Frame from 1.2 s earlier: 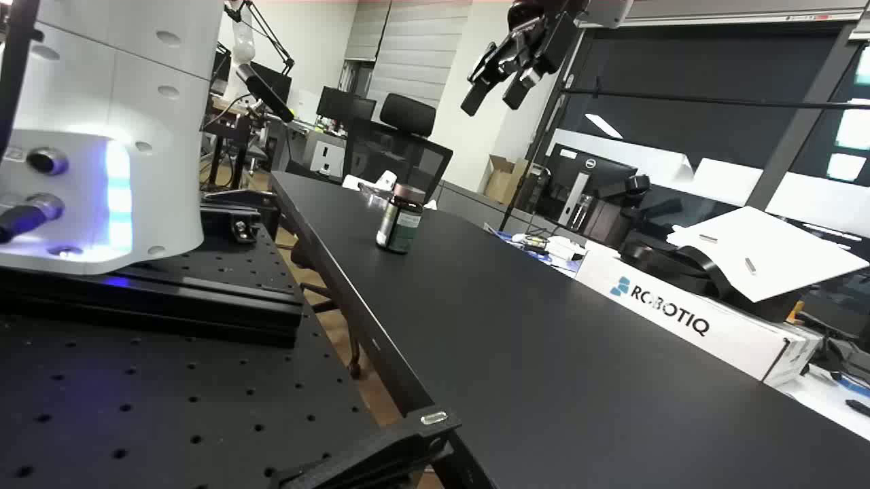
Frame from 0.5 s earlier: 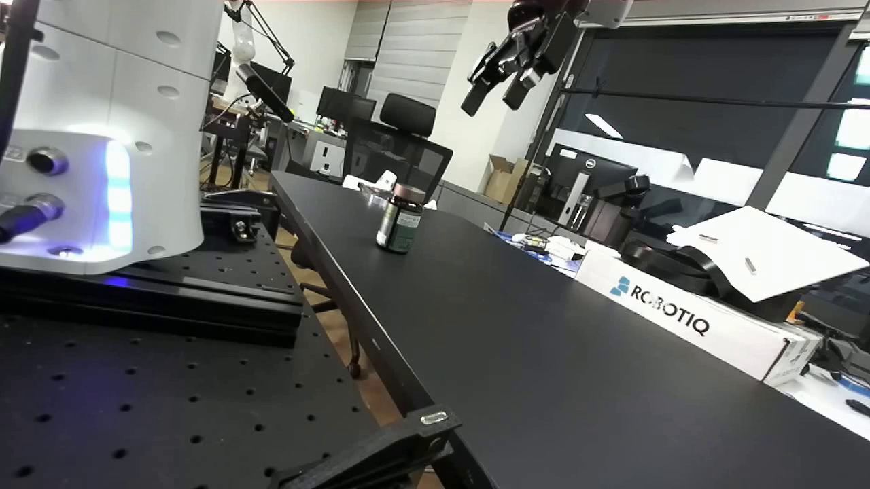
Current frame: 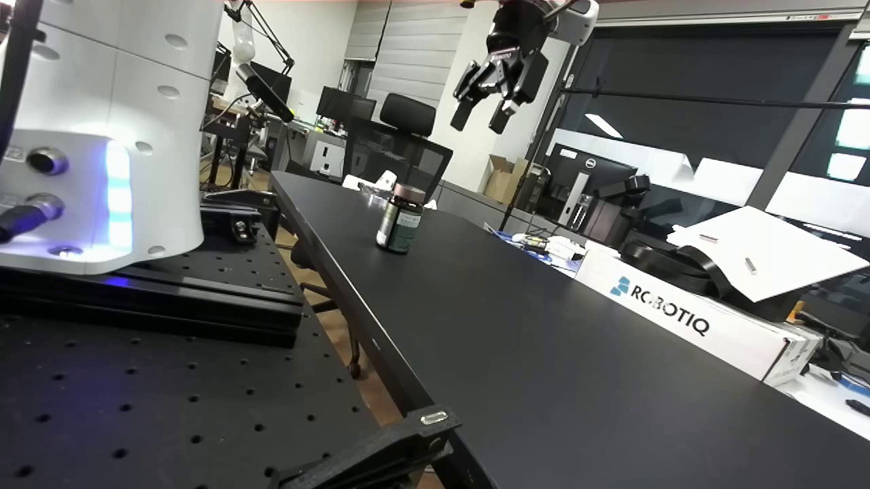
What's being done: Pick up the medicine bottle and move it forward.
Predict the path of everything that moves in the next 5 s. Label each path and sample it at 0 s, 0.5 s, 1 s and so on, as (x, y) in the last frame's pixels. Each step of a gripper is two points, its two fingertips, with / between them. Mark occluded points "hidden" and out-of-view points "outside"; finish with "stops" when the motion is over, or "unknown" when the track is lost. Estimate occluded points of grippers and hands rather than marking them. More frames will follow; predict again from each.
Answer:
dark medicine bottle with green label: (400, 219) (400, 219) (400, 219) (400, 219) (400, 219) (401, 219) (417, 196) (417, 194) (425, 191) (483, 183) (525, 199)
gripper: (495, 132)/(459, 130) (467, 156)/(435, 149) (437, 173)/(421, 164) (432, 188)/(417, 179) (422, 198)/(407, 189) (416, 201)/(406, 196) (437, 173)/(422, 169) (438, 169)/(423, 165) (441, 169)/(425, 165) (505, 162)/(488, 158) (545, 180)/(527, 175)

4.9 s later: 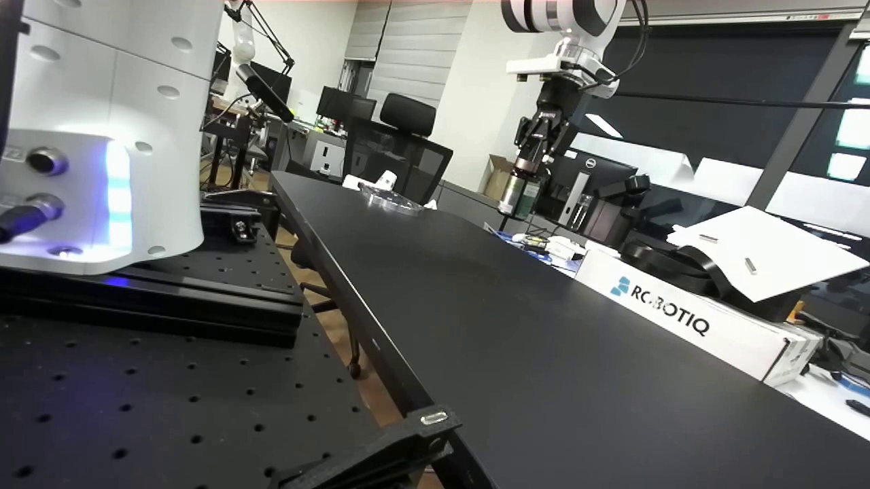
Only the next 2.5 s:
dark medicine bottle with green label: (521, 192) (538, 220) (548, 240) (546, 254) stops
gripper: (537, 175)/(520, 169) (557, 205)/(540, 199) (563, 227)/(546, 220) (562, 240)/(546, 232) (569, 229)/(544, 219) (569, 177)/(540, 168)

